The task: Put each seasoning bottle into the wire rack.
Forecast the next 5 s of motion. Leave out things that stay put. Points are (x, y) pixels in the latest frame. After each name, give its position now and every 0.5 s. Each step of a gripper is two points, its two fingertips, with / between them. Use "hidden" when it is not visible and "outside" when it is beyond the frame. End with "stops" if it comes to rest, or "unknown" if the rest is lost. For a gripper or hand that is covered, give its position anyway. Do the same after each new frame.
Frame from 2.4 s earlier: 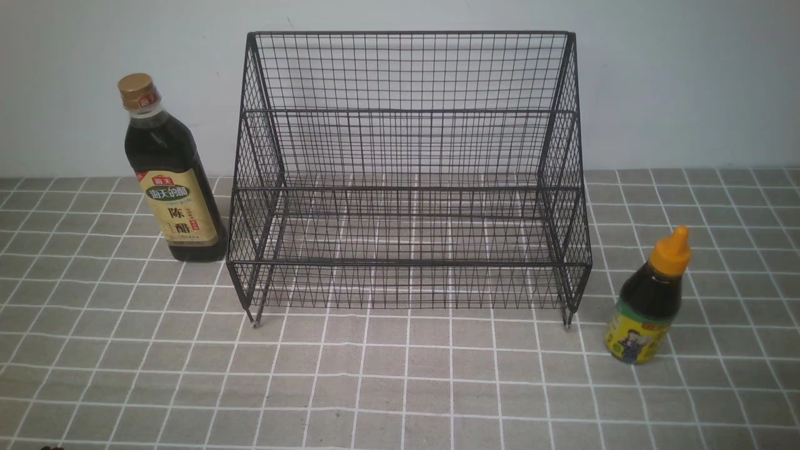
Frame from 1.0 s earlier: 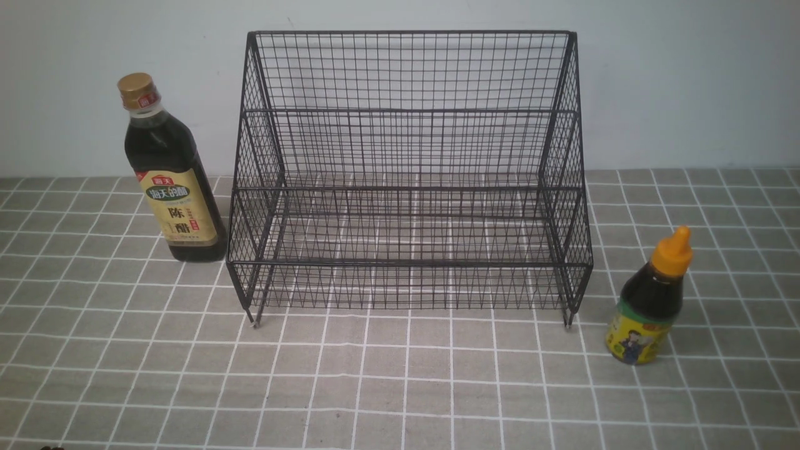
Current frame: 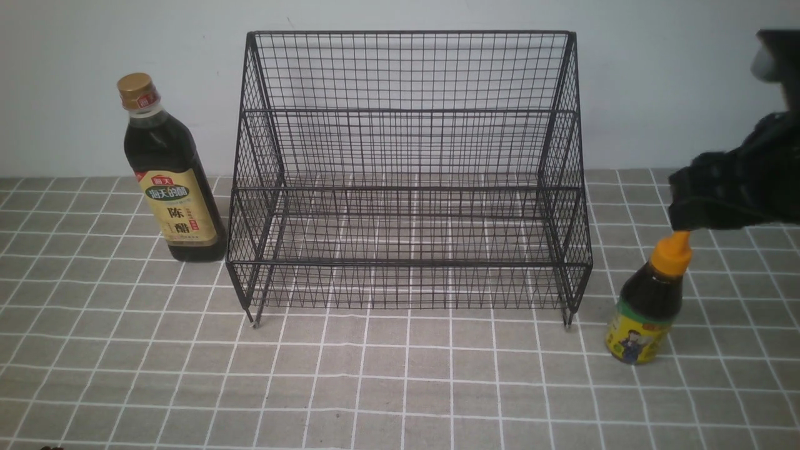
small sauce bottle with orange nozzle cap: (649, 301) (621, 248) (593, 195) (564, 166) (525, 233) stops
robot's right gripper: (683, 222)/(728, 219) (650, 271)/(686, 268) (699, 181)/(737, 176) (546, 104)/(580, 96) (511, 194)/(541, 185) (507, 135)/(556, 122) outside outside outside outside outside

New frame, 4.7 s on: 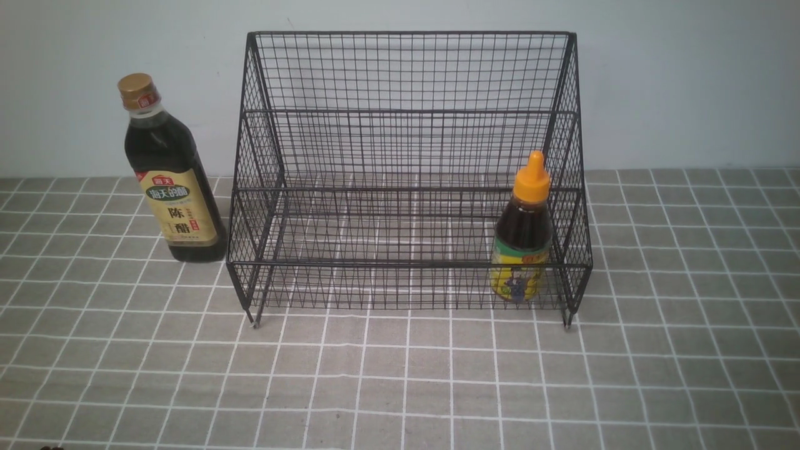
tall dark vinegar bottle with gold cap: (171, 175) (171, 175) (171, 175) (171, 175) (171, 175) (171, 175) (171, 175) (164, 152) (151, 113) (148, 68) (188, 16)
robot's left gripper: outside outside outside outside outside (9, 47)/(29, 45) (65, 26)/(134, 15) (137, 99)/(184, 93) (136, 89)/(168, 87) outside outside

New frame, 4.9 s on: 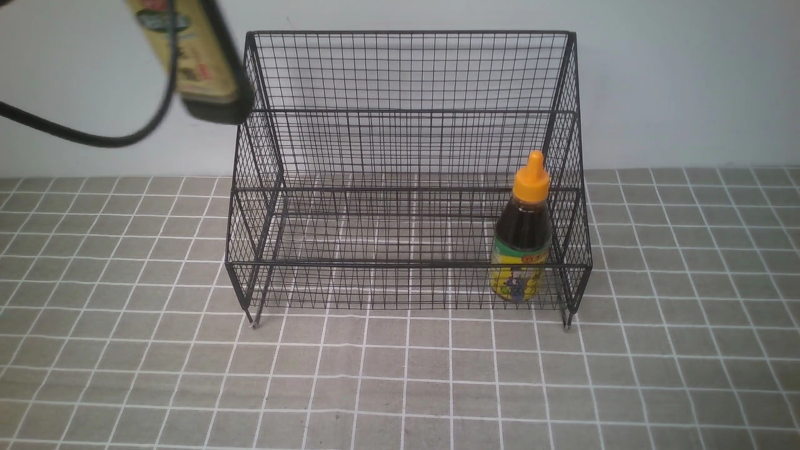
tall dark vinegar bottle with gold cap: (176, 10) (234, 41) (255, 83) (276, 124) (294, 149) (307, 150) (321, 151) stops
robot's left gripper: outside outside outside (263, 49)/(293, 47) (248, 32)/(290, 32) (285, 32)/(313, 33) (337, 36)/(364, 43) (337, 38)/(360, 47) (339, 41)/(361, 51) (313, 24)/(352, 39) outside

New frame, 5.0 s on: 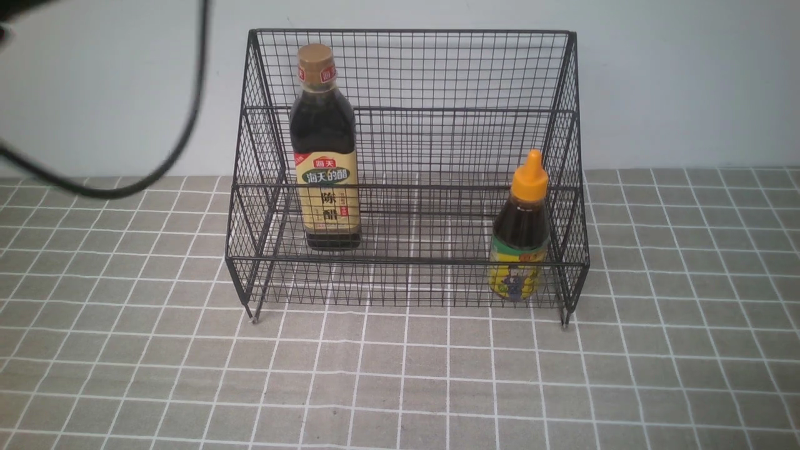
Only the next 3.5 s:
robot's left gripper: outside (254, 41)/(254, 41) (43, 256)/(43, 256) outside outside outside outside outside

